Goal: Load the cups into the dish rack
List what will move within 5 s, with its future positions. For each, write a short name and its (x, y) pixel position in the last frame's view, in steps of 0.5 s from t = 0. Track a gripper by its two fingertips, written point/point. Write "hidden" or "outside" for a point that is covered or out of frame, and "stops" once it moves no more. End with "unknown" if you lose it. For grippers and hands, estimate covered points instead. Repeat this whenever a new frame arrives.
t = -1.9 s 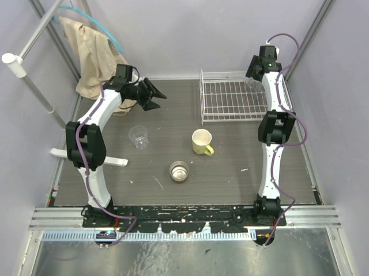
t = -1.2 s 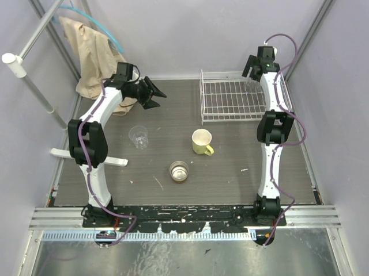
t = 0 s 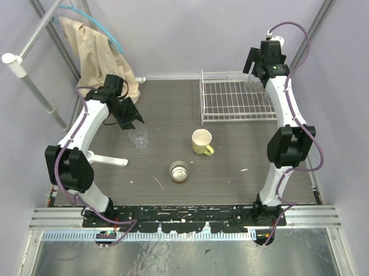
clear plastic cup: (139, 137) (139, 137) (139, 137) (139, 136) (144, 121) (157, 94) (162, 77) (165, 69) (166, 70) (168, 73) (171, 74)
robot's left gripper: (135, 127)/(143, 122) (118, 135)/(125, 131) (123, 135)/(129, 132) (127, 139)/(131, 136) (132, 137)/(132, 137) (152, 103)/(152, 103) (157, 82)/(157, 82) (162, 80)/(162, 80) (163, 81)/(163, 81) (163, 83)/(163, 83) (167, 84)/(167, 84)
robot's right gripper: (250, 69)/(270, 74) (244, 68)/(263, 73) (242, 67)/(261, 72) (241, 67)/(261, 72) (239, 66)/(258, 71) (215, 65)/(232, 70) (194, 72)/(202, 83) (181, 66)/(184, 78) (172, 68)/(176, 81) (172, 65)/(175, 78) (173, 65)/(175, 76)

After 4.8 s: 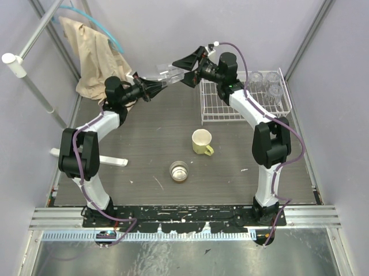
clear plastic cup: (171, 74) (171, 74) (177, 78) (211, 66) (240, 76) (255, 84) (257, 88) (258, 90) stops
robot's left gripper: (166, 84)/(166, 84) (167, 84)/(167, 83) (162, 95)/(162, 86) (150, 105)/(156, 95) (149, 109)/(156, 99) (149, 110)/(156, 101) (149, 112)/(156, 102) (148, 110)/(155, 100) (147, 110)/(155, 100) stops
robot's right gripper: (173, 65)/(175, 77) (173, 66)/(175, 76) (181, 68)/(184, 78) (211, 58)/(219, 67) (242, 65)/(254, 73) (253, 79)/(266, 85) (255, 83)/(269, 87) (254, 87)/(268, 90) (254, 89)/(268, 92) stops

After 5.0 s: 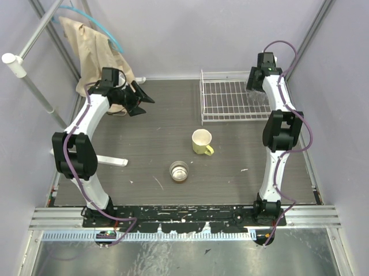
yellow mug: (202, 142) (202, 142) (202, 142) (202, 142) (202, 142) (202, 142) (202, 142) (200, 136) (192, 105) (200, 93) (201, 87)
robot's left gripper: (146, 111)/(154, 102) (149, 116)/(158, 107) (168, 117)/(177, 113) (178, 131)/(185, 129) (186, 136)/(192, 134) (190, 138)/(195, 136) (191, 140)/(194, 140) (190, 141)/(190, 141) (179, 108)/(179, 108) (189, 96)/(189, 96) (190, 90)/(190, 90)
robot's right gripper: (253, 90)/(267, 93) (253, 89)/(270, 93) (258, 76)/(277, 80) (255, 80)/(275, 86) (252, 91)/(272, 98) (250, 95)/(270, 101) (249, 98)/(269, 104) (247, 97)/(266, 103) (226, 94)/(238, 103) (214, 100)/(216, 113) (209, 97)/(206, 109)

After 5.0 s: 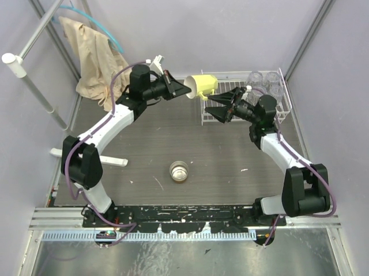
yellow mug: (201, 86) (201, 87) (202, 88) (201, 90) (200, 91) (208, 84) (222, 69) (230, 63) (232, 71) (233, 75) (234, 77)
robot's left gripper: (190, 90)/(190, 90) (191, 92)/(191, 92) (192, 93)/(192, 93) (191, 94)/(191, 94) (190, 94)/(191, 93) (183, 93)/(187, 89) (174, 97)/(180, 92) (169, 98)/(175, 92) (165, 96)/(171, 90) (161, 96)/(167, 90) (158, 98)/(165, 92)
robot's right gripper: (209, 97)/(206, 108) (203, 95)/(201, 104) (201, 94)/(199, 101) (199, 95)/(198, 100) (198, 96)/(197, 100) (205, 91)/(203, 94) (215, 74)/(215, 77) (226, 76)/(229, 78) (229, 83)/(233, 84) (233, 86)/(236, 87) (233, 88)/(236, 88)

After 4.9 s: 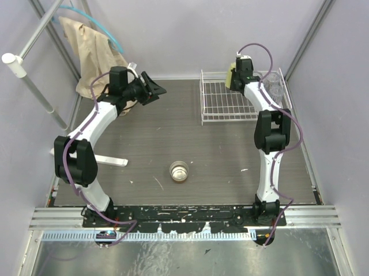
cream and brown metal cup: (179, 171) (179, 171) (179, 171) (179, 171) (179, 171) (179, 171) (179, 171) (179, 171) (180, 170) (186, 129) (192, 96)
robot's left gripper: (159, 97)/(165, 91) (158, 103)/(164, 96) (157, 102)/(164, 95) (154, 107)/(162, 100) (158, 135)/(169, 131) (166, 156)/(176, 157) (166, 163)/(174, 165) (169, 166)/(175, 168) (173, 167)/(173, 167) (177, 130)/(177, 130) (184, 102)/(184, 102)
robot's right gripper: (233, 87)/(236, 87) (232, 90)/(235, 90) (232, 92)/(236, 92) (230, 94)/(243, 94) (232, 75)/(248, 76) (236, 75)/(252, 77) (237, 88)/(253, 91) (237, 89)/(253, 92) (236, 90)/(251, 93) (225, 91)/(240, 94) (213, 97)/(217, 106)

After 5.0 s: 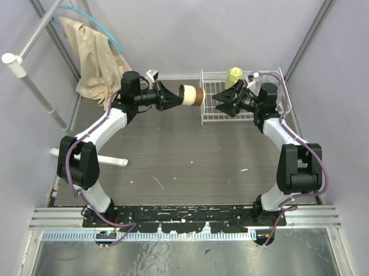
cream and brown metal cup: (192, 95) (192, 94) (192, 95) (192, 95) (192, 96) (191, 96) (197, 89) (212, 74) (228, 80) (234, 94) (235, 99)
robot's left gripper: (184, 101)/(184, 101) (185, 99)/(185, 99) (185, 101)/(185, 101) (185, 101)/(185, 101) (185, 102)/(185, 102) (185, 104)/(185, 101) (175, 115)/(180, 106) (167, 118)/(175, 109) (164, 113)/(173, 103) stops
robot's right gripper: (213, 97)/(216, 107) (207, 91)/(203, 103) (204, 90)/(198, 102) (202, 90)/(196, 102) (198, 90)/(193, 101) (196, 92)/(193, 101) (197, 85)/(198, 94) (212, 67)/(218, 75) (225, 75)/(237, 81) (230, 89)/(244, 92) (230, 94)/(244, 97)

